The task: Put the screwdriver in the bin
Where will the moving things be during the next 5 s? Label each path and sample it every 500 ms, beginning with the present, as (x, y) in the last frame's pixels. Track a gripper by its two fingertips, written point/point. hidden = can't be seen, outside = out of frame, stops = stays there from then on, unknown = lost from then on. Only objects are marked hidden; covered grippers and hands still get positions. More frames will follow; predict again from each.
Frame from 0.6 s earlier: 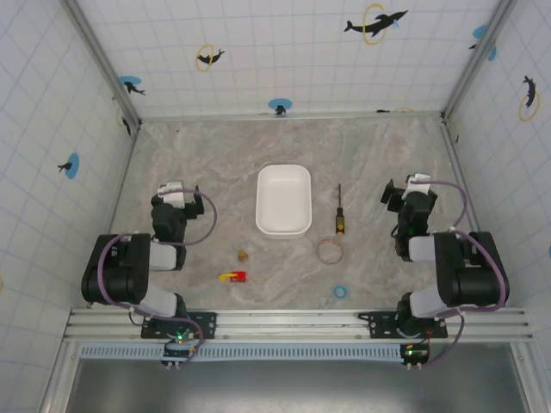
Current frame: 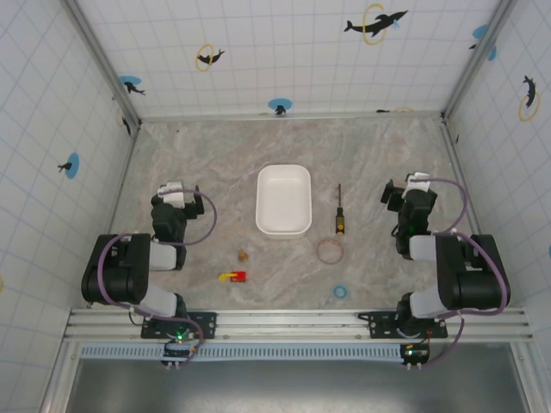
black and yellow screwdriver: (340, 213) (340, 213) (340, 213) (340, 213) (340, 213) (340, 213) (339, 213) (325, 209) (305, 201) (285, 193) (285, 199)
robot's left gripper: (167, 188)/(197, 187) (163, 146)/(195, 146) (193, 165)/(218, 162) (198, 179)/(222, 176) (201, 184)/(225, 180) stops
robot's right gripper: (392, 180)/(422, 187) (393, 152)/(425, 159) (349, 185)/(378, 188) (326, 200)/(348, 200) (328, 209)/(344, 208) (329, 214)/(344, 214) (331, 218)/(342, 218) (334, 216)/(341, 217) (318, 183)/(325, 183) (281, 197)/(288, 197) (282, 204)/(289, 205)

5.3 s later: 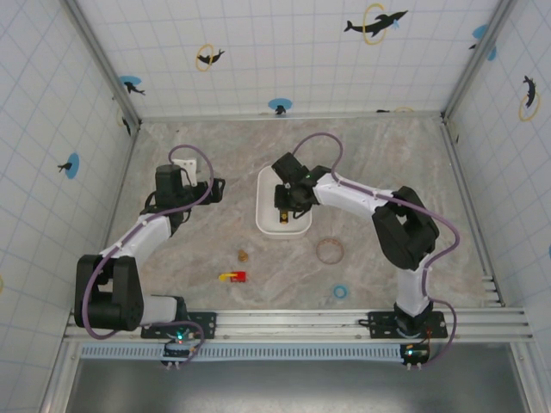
black and yellow screwdriver: (284, 200) (286, 205) (288, 209) stops
robot's left gripper: (198, 183)/(224, 182) (198, 183)/(224, 182) (199, 183)/(225, 182) (200, 184)/(225, 183) (202, 183)/(226, 182) (195, 169)/(221, 169) (178, 168)/(207, 166) (169, 167)/(199, 165) (162, 184)/(193, 181) (167, 182)/(197, 181) (168, 186)/(198, 185)
robot's right gripper: (280, 204)/(287, 205) (281, 209)/(288, 209) (283, 212)/(290, 213) (281, 213)/(293, 214) (277, 206)/(293, 206) (326, 161)/(344, 162) (394, 179)/(412, 182) (401, 180)/(420, 184) (401, 184)/(420, 189) (399, 180)/(422, 186) (397, 179)/(424, 187)

